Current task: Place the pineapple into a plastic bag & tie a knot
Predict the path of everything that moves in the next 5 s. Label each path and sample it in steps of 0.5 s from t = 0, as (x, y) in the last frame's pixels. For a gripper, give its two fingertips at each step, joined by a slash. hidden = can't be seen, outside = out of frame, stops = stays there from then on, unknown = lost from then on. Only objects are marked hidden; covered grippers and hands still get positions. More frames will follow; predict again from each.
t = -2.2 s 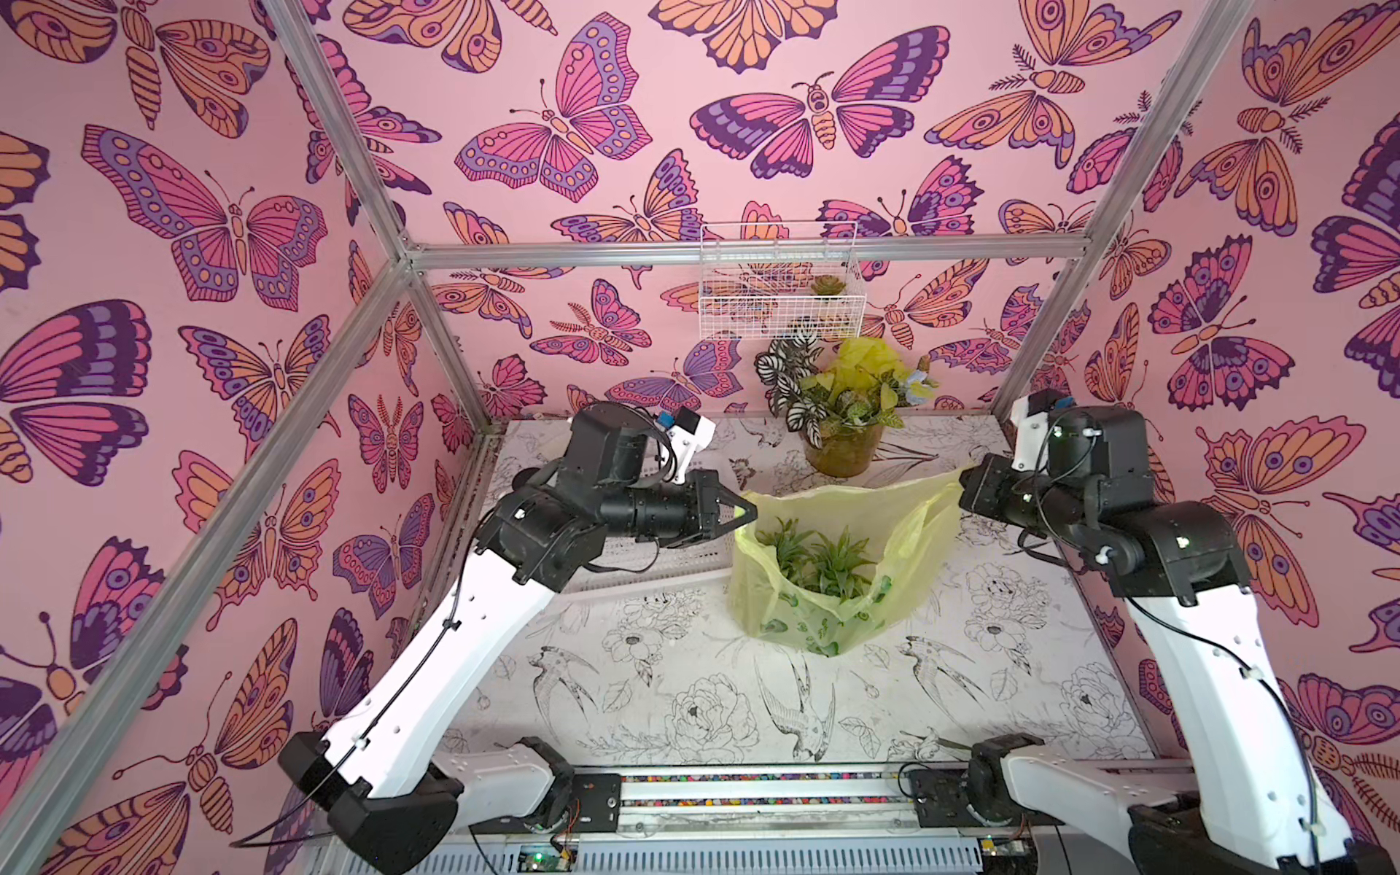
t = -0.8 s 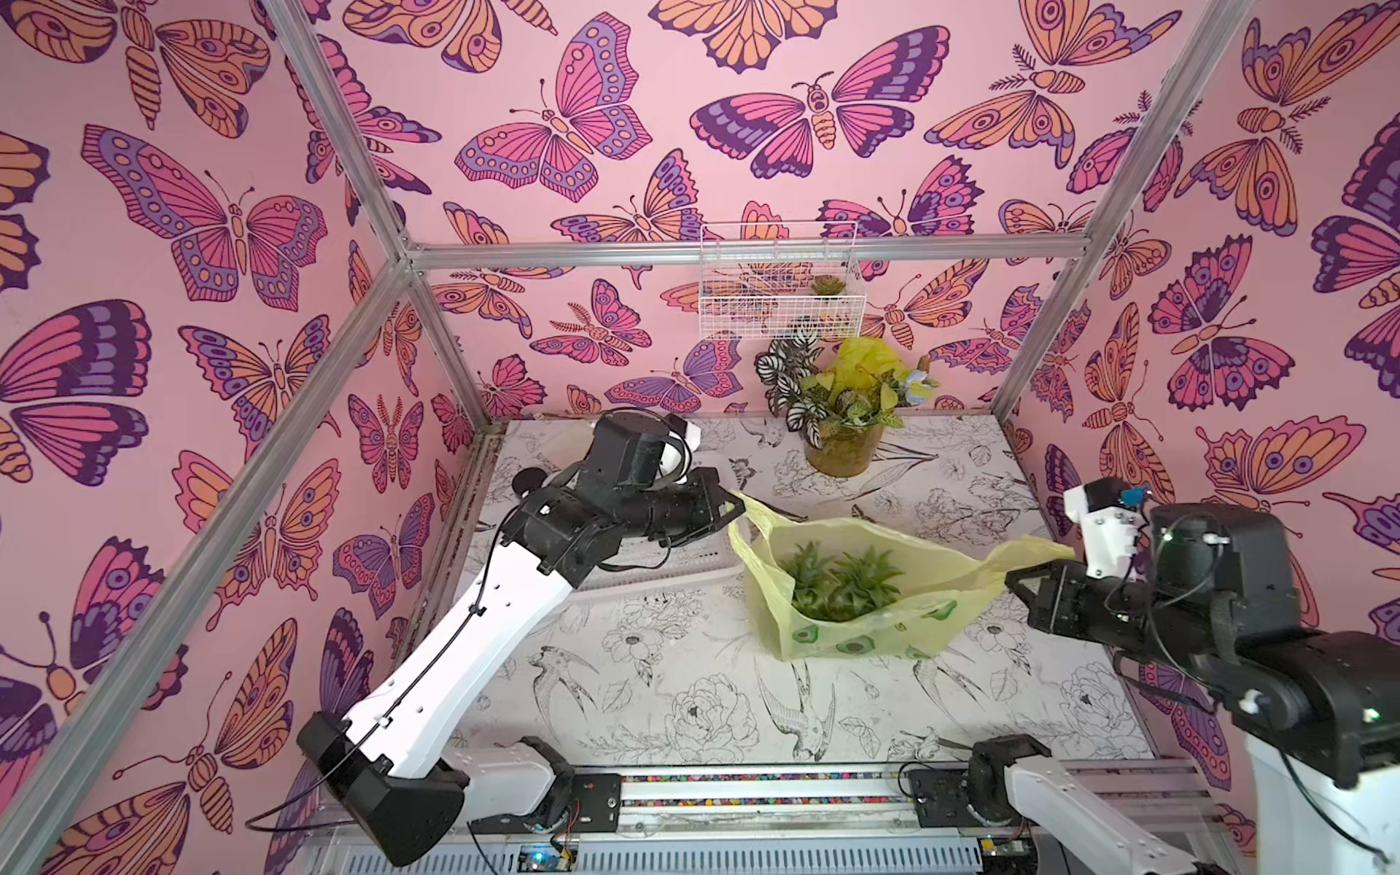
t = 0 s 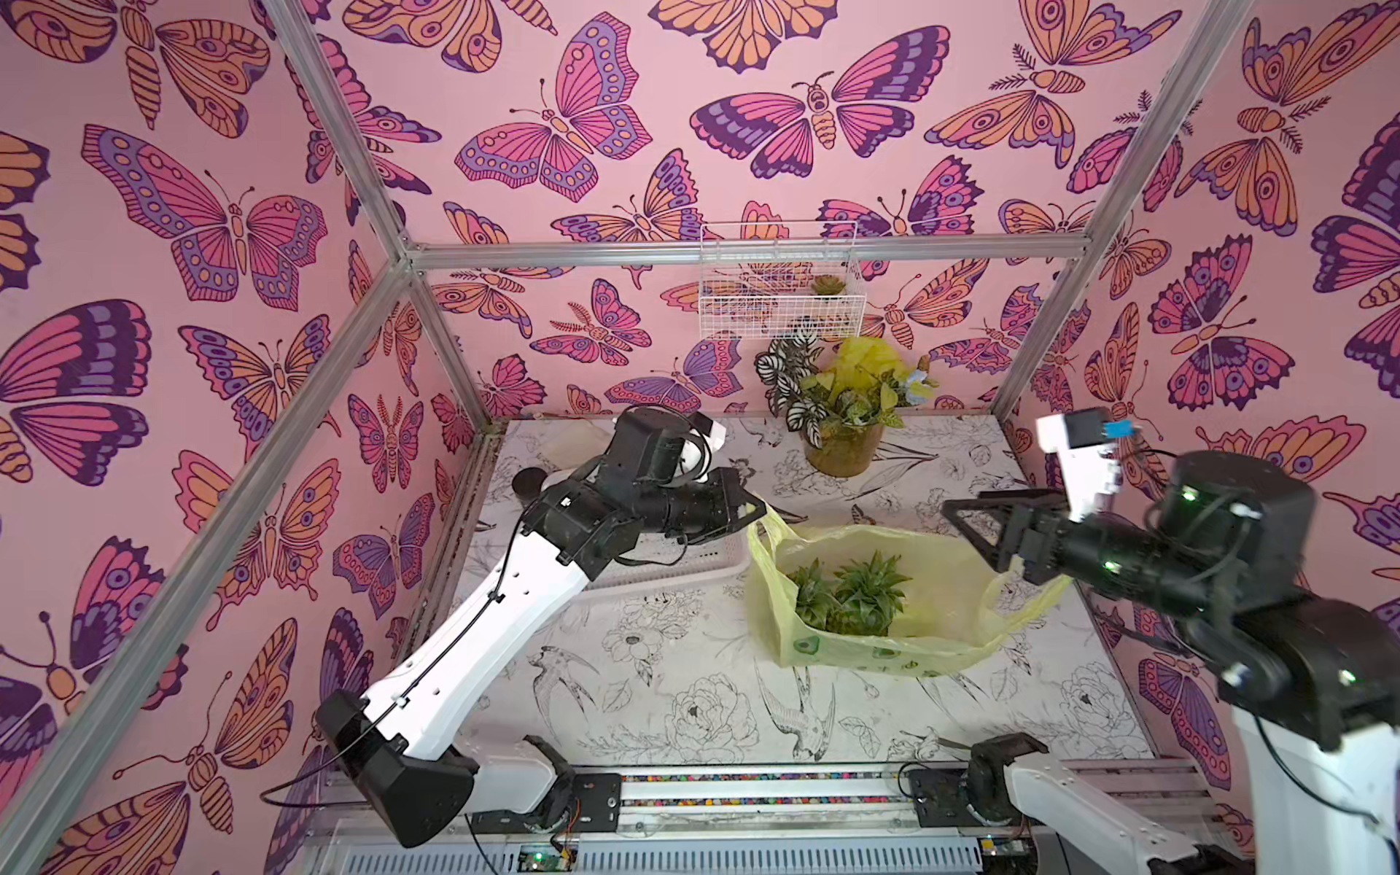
yellow-green plastic bag: (890, 595) (886, 600) (888, 601) (882, 602) (882, 602) (888, 595) (885, 595) (888, 593) (885, 593) (874, 591) (855, 595)
left gripper: (766, 507)/(766, 514) (773, 503)/(772, 511) (774, 495)/(772, 508) (735, 515)/(772, 553) (762, 515)/(806, 569) (805, 538)/(812, 547) (795, 530)/(800, 537) (792, 524)/(796, 531) (794, 522)/(798, 528) (793, 516)/(797, 523) (820, 527)/(822, 532)
right gripper: (943, 507)/(989, 494) (801, 561)/(830, 527) (768, 545)/(792, 519) (784, 537)/(795, 530) (787, 536)/(794, 532) (787, 527)/(794, 523) (890, 516)/(928, 508) (1021, 531)/(1037, 576) (987, 530)/(996, 549) (951, 538)/(957, 546) (867, 553)/(874, 552)

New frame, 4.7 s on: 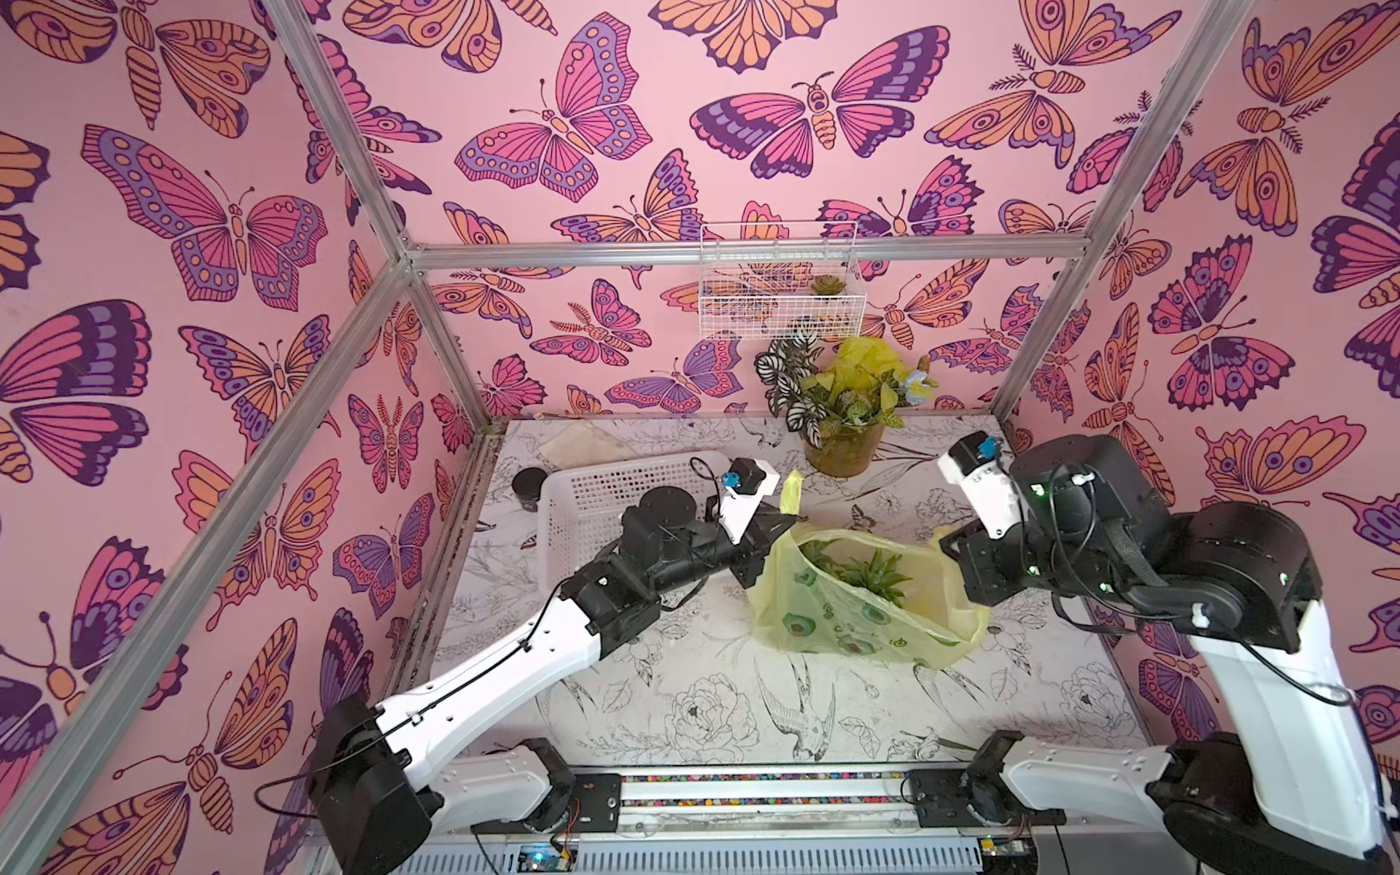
left gripper: (792, 514)/(796, 521) (833, 534)/(836, 538) (840, 564)/(842, 571) (833, 556)/(836, 562) (829, 556)/(831, 562) (829, 553)/(831, 560) (829, 556)/(831, 562) (805, 523)/(833, 588) (847, 540)/(873, 599) (859, 553)/(884, 609) (875, 576)/(901, 627)
right gripper: (938, 542)/(945, 549) (831, 558)/(838, 553) (825, 542)/(831, 538) (805, 547)/(818, 532) (853, 507)/(864, 499) (831, 525)/(836, 501) (825, 529)/(831, 525) (825, 534)/(829, 529) (827, 538)/(831, 532) (821, 534)/(826, 528) (810, 525)/(816, 520)

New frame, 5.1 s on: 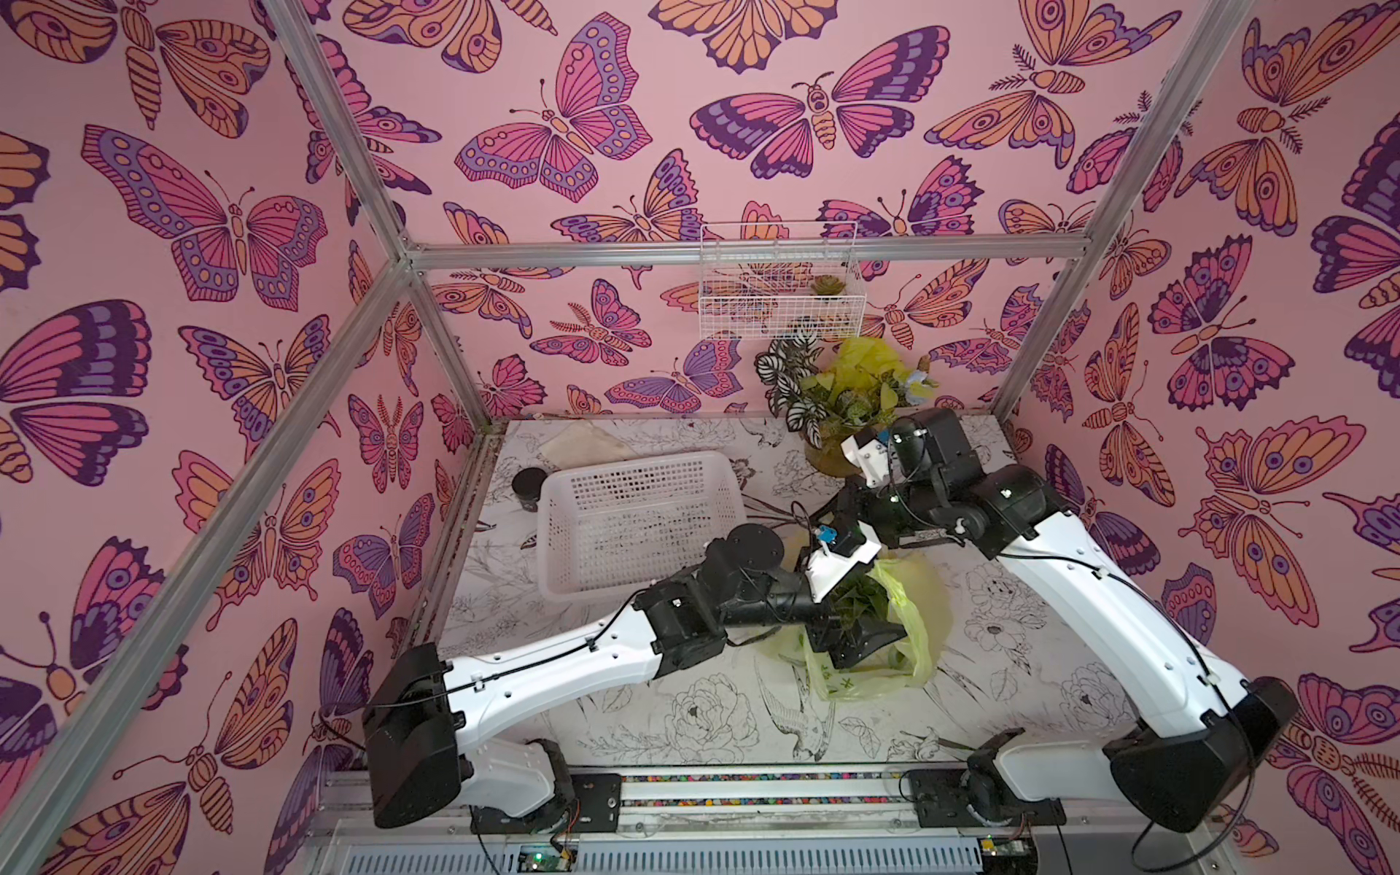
left gripper: (879, 582)/(906, 632) (890, 580)/(912, 610) (875, 570)/(880, 578) (838, 555)/(843, 561) (833, 546)/(837, 553) (827, 545)/(829, 551) (826, 561)/(828, 568) stops
right gripper: (807, 523)/(814, 518) (808, 523)/(814, 518) (834, 527)/(838, 523) (866, 549)/(874, 542) (847, 588)/(860, 575) (816, 623)/(827, 612) (813, 617)/(823, 606) (812, 612)/(820, 602) (810, 621)/(819, 606) (831, 633)/(844, 603) (877, 585)/(894, 568)

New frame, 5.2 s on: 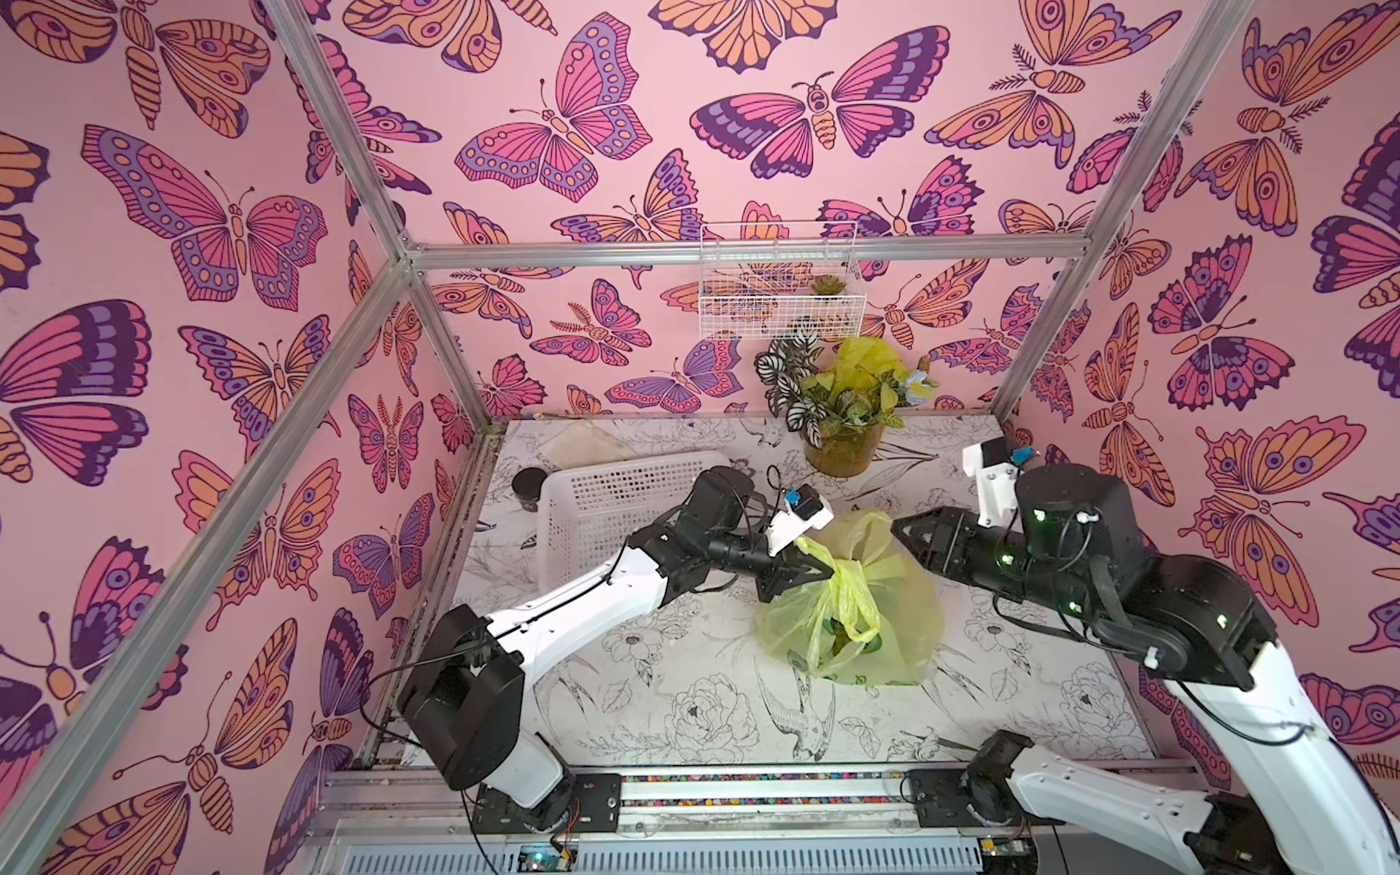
left gripper: (829, 569)/(831, 575) (834, 572)/(836, 579) (837, 573)/(839, 580) (840, 575)/(842, 581) (845, 575)/(849, 584) (848, 580)/(854, 589) (813, 545)/(827, 576) (803, 548)/(822, 591) (819, 586)/(840, 628) (825, 572)/(837, 611) (827, 522)/(821, 558)
right gripper: (890, 527)/(903, 540) (861, 568)/(857, 540) (856, 585)/(851, 549) (850, 600)/(846, 560) (859, 607)/(855, 559) (865, 598)/(856, 568) (879, 589)/(869, 568) (874, 577)/(869, 561) (854, 562)/(856, 553) (842, 552)/(847, 545) (835, 546)/(839, 539)

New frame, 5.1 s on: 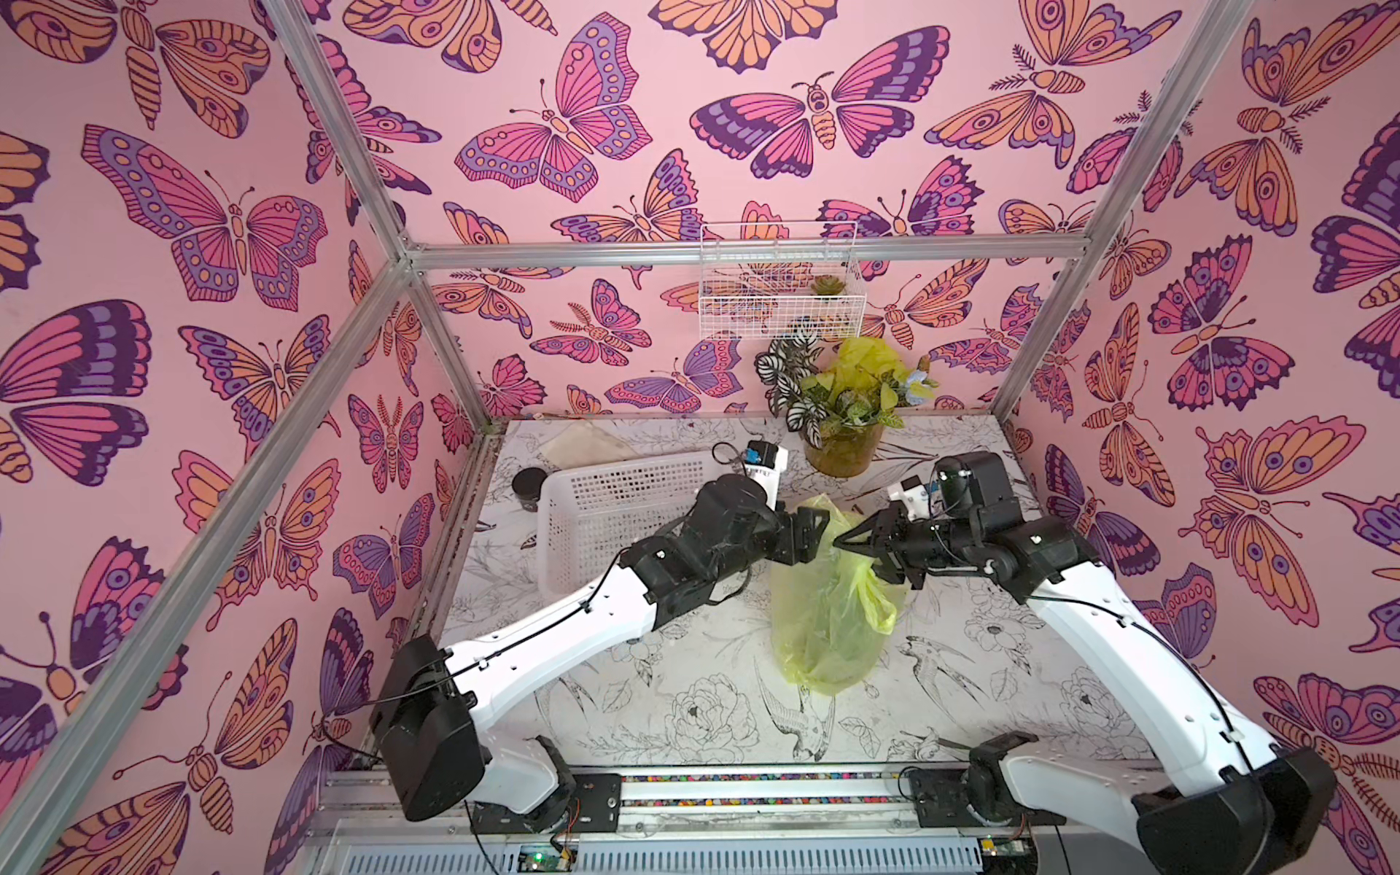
yellow-green plastic bag: (836, 599) (836, 599) (836, 603) (839, 606) (840, 608) (831, 610) (813, 609) (806, 612) stops
pineapple: (831, 623) (831, 623) (831, 625) (833, 628) (833, 628) (826, 628) (805, 630) (797, 634) stops
left gripper: (827, 512)/(818, 547) (825, 512)/(820, 545) (802, 529)/(803, 560) (816, 547)/(814, 560) (827, 562)/(825, 569) (812, 564)/(810, 571) (804, 556)/(802, 564) (807, 570)/(804, 581) (788, 574)/(799, 583) (803, 578)/(806, 585) (809, 571)/(812, 578)
right gripper: (833, 545)/(838, 538) (833, 547)/(838, 540) (832, 545)/(836, 540) (827, 548)/(832, 542) (829, 564)/(833, 558) (814, 550)/(819, 543) (805, 545)/(809, 540) (803, 550)/(807, 546) stops

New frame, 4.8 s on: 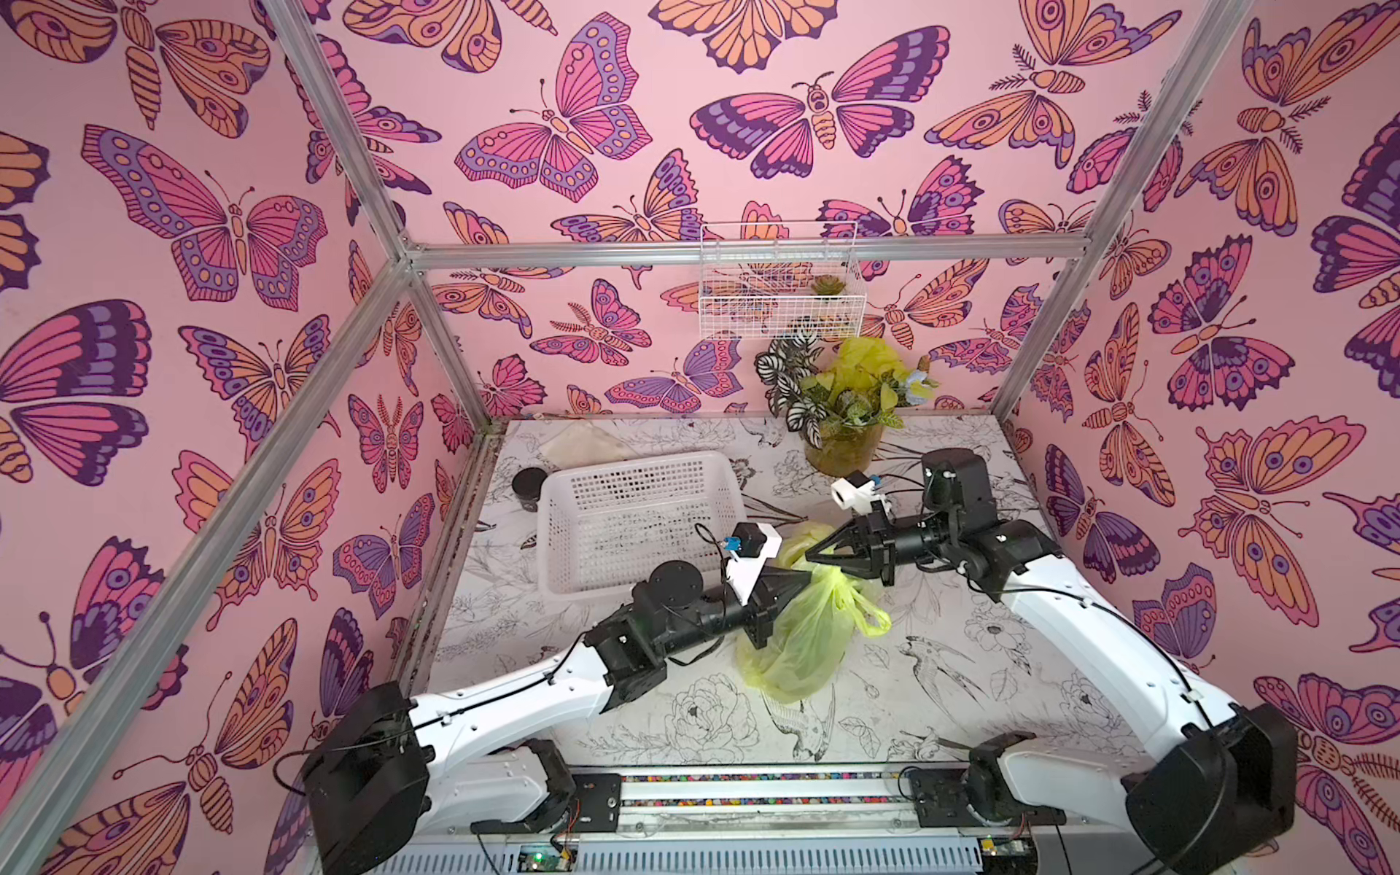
left gripper: (809, 573)/(812, 580) (809, 569)/(812, 575) (814, 575)/(816, 582) (805, 578)/(807, 584) (799, 581)/(801, 587) (796, 585)/(798, 591) (783, 583)/(787, 593) (768, 571)/(776, 587) (774, 580)/(779, 588) (771, 574)/(776, 585) (768, 569)/(774, 582)
right gripper: (805, 558)/(809, 553) (801, 560)/(805, 556) (794, 556)/(798, 551) (817, 556)/(826, 544) (826, 571)/(839, 555) (811, 587)/(820, 577) (803, 579)/(809, 573) stops

